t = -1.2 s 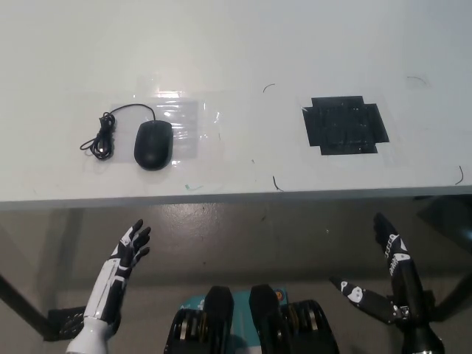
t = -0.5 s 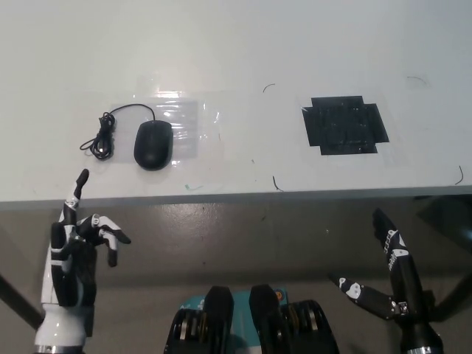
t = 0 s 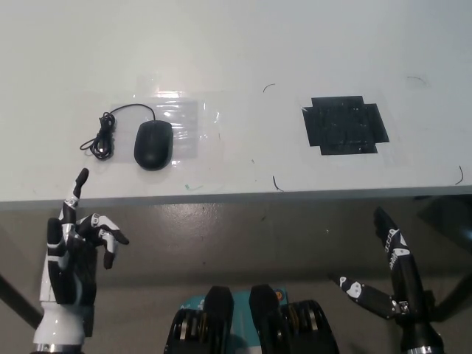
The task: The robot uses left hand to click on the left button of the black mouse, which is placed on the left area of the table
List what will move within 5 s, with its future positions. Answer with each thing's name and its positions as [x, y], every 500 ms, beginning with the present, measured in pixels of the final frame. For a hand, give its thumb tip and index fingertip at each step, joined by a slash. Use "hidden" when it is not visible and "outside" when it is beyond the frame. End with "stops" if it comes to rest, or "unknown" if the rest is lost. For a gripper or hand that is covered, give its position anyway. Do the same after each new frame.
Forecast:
left robot hand: [53, 220]/[86, 170] [24, 205]/[80, 164] [16, 181]/[89, 154] [14, 101]/[90, 102] [55, 14]/[104, 47] [120, 32]/[129, 76] [149, 61]/[135, 100] [176, 77]/[150, 111] [190, 83]/[158, 112] [177, 60]/[144, 90] [171, 64]/[138, 94]
right robot hand: [330, 275]/[379, 209] [330, 277]/[378, 211] [330, 277]/[378, 212] [330, 278]/[378, 213] [331, 278]/[380, 215] [334, 278]/[383, 214] [338, 276]/[387, 210] [340, 273]/[389, 205] [341, 272]/[390, 202] [342, 272]/[390, 203] [343, 274]/[390, 206]

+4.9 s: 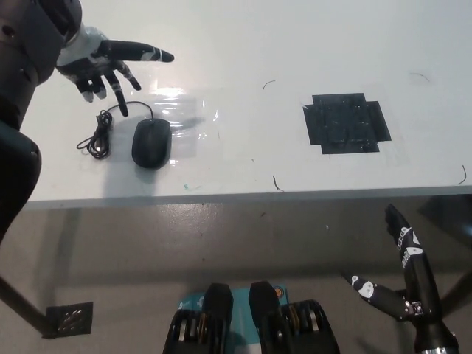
black wired mouse: [153, 145] [153, 145] [153, 145] [153, 145] [154, 149] [159, 161] [167, 172] stops
left robot hand: [173, 58]/[139, 88] [165, 90]/[131, 114] [180, 98]/[145, 123] [183, 100]/[148, 124] [182, 104]/[148, 131] [185, 103]/[154, 138] [192, 86]/[165, 116] outside [139, 79]/[142, 152] outside [179, 316]/[190, 318]
right robot hand: [343, 274]/[390, 206] [342, 274]/[390, 207] [341, 275]/[390, 208] [340, 275]/[389, 208] [340, 275]/[388, 208] [339, 276]/[388, 209] [341, 278]/[388, 212] [343, 288]/[387, 224] [343, 300]/[386, 239] [341, 314]/[382, 250] [339, 319]/[380, 255]

